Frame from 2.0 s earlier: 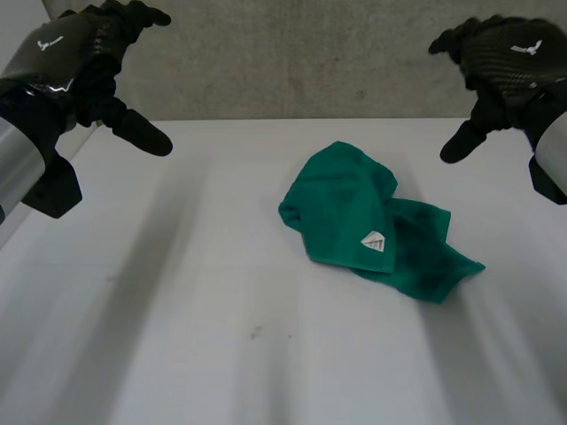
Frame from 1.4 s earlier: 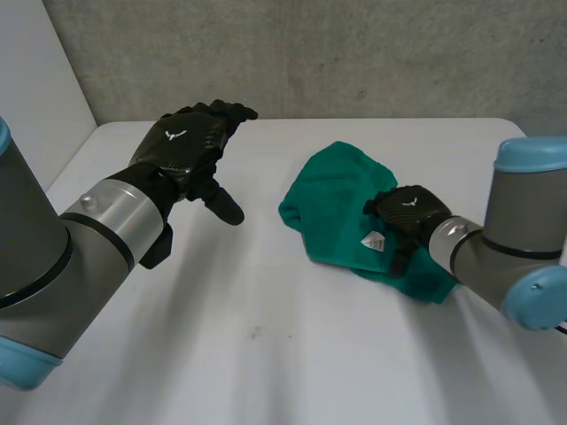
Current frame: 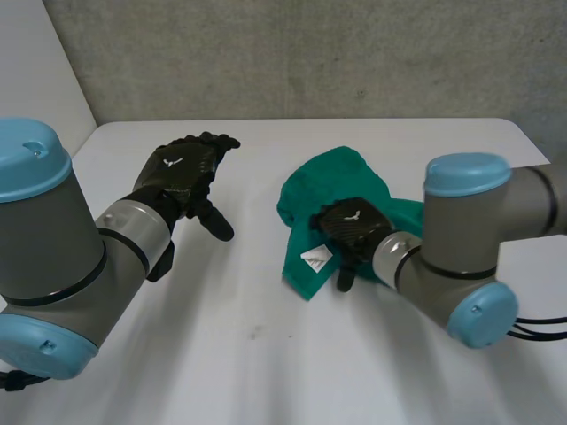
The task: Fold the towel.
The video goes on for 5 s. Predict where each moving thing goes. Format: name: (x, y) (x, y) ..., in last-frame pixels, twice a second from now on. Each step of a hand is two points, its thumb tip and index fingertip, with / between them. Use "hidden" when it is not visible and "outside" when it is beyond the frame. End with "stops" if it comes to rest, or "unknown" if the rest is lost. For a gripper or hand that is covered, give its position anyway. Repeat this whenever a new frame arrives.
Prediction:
green towel: (365, 228) (365, 227) (374, 193) (377, 151) (372, 155) (299, 279) (308, 279) (317, 279) (326, 279) (291, 80) (288, 164)
left robot hand: (229, 236)/(237, 144) (229, 236)/(237, 144) (248, 243)/(251, 154) (345, 274)/(330, 198) (351, 239)/(338, 197) (206, 250)/(217, 215) (174, 263)/(188, 227) (141, 276)/(159, 239) (108, 289)/(129, 251) (80, 86)/(87, 58) (114, 181)/(120, 152)
right robot hand: (343, 288)/(313, 224) (317, 265)/(299, 233) (352, 78)/(332, 42) outside outside (424, 242)/(401, 205) (432, 242)/(410, 209) (440, 242)/(418, 213) (447, 243)/(426, 218) (470, 89)/(448, 53) (447, 201)/(426, 156)

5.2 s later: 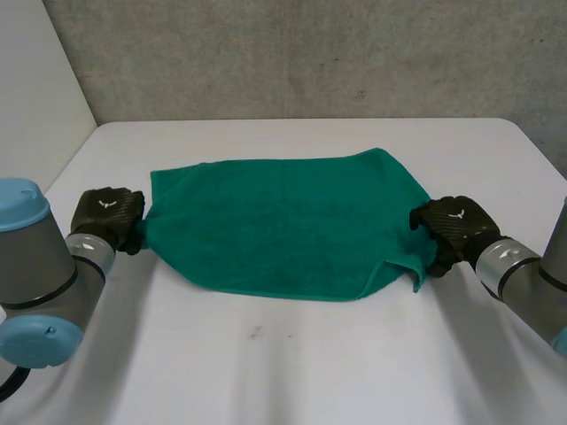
green towel: (291, 226) (291, 226) (288, 215) (281, 163) (273, 100) (272, 171) (276, 237) (278, 237) (279, 237) (284, 228) (295, 257)
left robot hand: (134, 249)/(141, 219) (132, 249)/(139, 217) (124, 249)/(133, 220) (111, 208)/(119, 177) (98, 156)/(103, 123) (117, 221)/(126, 160) (130, 311)/(148, 240) (129, 327)/(149, 265) (132, 317)/(148, 262) (121, 291)/(136, 250) (109, 303)/(127, 267)
right robot hand: (434, 273)/(414, 224) (421, 282)/(407, 233) (448, 231)/(436, 199) (460, 177)/(446, 144) (466, 125)/(450, 87) (461, 201)/(441, 157) (465, 265)/(444, 221) (469, 268)/(450, 224) (468, 273)/(449, 228) (468, 272)/(449, 228) (485, 295)/(458, 259)

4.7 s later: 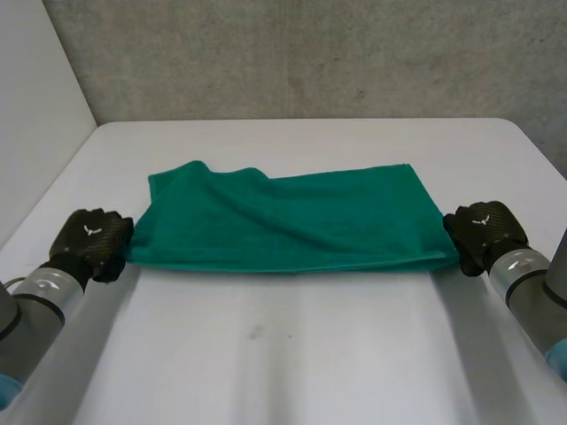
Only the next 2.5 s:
green towel: (288, 222) (299, 281) (301, 264) (302, 247) (305, 234) (315, 238)
left robot hand: (113, 276)/(129, 243) (105, 321)/(125, 282) (122, 282)/(140, 234) (139, 244)/(155, 186) (152, 221)/(168, 154) (153, 259)/(171, 189)
right robot hand: (469, 271)/(449, 228) (496, 312)/(463, 280) (482, 269)/(456, 228) (468, 226)/(448, 176) (463, 200)/(449, 146) (497, 245)/(482, 203)

